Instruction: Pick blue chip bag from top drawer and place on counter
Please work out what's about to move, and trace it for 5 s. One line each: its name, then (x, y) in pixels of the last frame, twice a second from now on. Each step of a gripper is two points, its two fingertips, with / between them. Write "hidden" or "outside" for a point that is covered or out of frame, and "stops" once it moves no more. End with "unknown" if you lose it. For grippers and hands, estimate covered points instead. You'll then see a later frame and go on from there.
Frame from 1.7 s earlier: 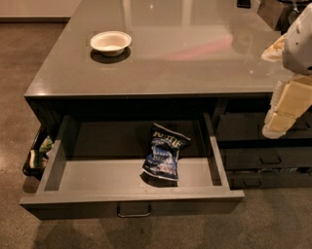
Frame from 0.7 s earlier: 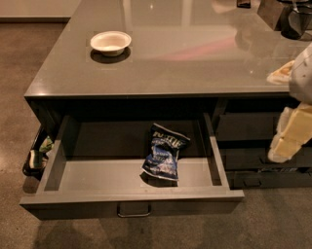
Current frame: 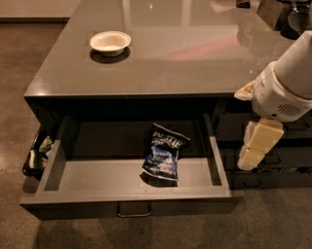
robot gripper: (244, 167)/(235, 95) (229, 167)/(221, 98) (214, 167)/(206, 101) (197, 161)/(206, 103) (178, 152)/(207, 109) (169, 148)/(205, 113) (164, 145)/(203, 116) (154, 143)/(199, 120) (143, 143)/(193, 125) (140, 143)/(192, 129) (138, 146)/(193, 134)

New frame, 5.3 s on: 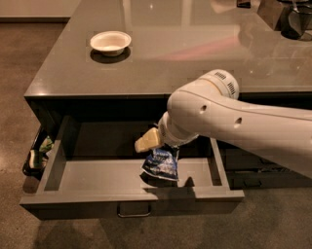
robot gripper: (137, 149)/(193, 137) (132, 152)/(189, 144) (133, 152)/(191, 149) (138, 150)/(194, 152) (142, 154)/(196, 154) (141, 157)/(194, 156) (140, 158)/(194, 157) (137, 162)/(189, 159) (133, 166)/(185, 161) (130, 169)/(182, 163) (134, 169)/(181, 163)

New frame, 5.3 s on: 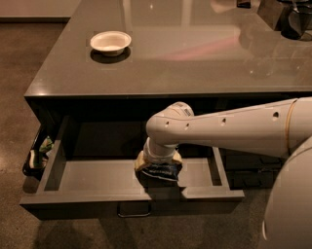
blue chip bag: (163, 154) (163, 153) (163, 152) (163, 150) (162, 143) (161, 136) (168, 129) (180, 126) (190, 129) (201, 132) (201, 123)
robot gripper: (136, 169)/(181, 163) (138, 168)/(179, 163) (145, 166)/(177, 162) (151, 163)/(176, 160) (151, 157)/(175, 154) (150, 150)/(173, 147) (157, 143)/(179, 140) (167, 140)/(190, 137) (178, 144)/(202, 141) (189, 148)/(213, 145) (189, 140)/(214, 137)

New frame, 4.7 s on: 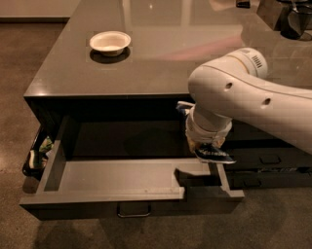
blue chip bag: (204, 133) (200, 118) (190, 101) (178, 84) (167, 71) (159, 65) (160, 62) (156, 52) (157, 44) (155, 44) (150, 46)
robot gripper: (193, 150)/(217, 147) (187, 135)/(212, 133) (178, 119)/(203, 116) (167, 101)/(191, 99) (155, 87)/(178, 85) (148, 80)/(171, 79) (149, 77)/(172, 75) (146, 65)/(166, 64) (146, 57)/(167, 56) (144, 57)/(166, 56) (138, 58)/(164, 56)

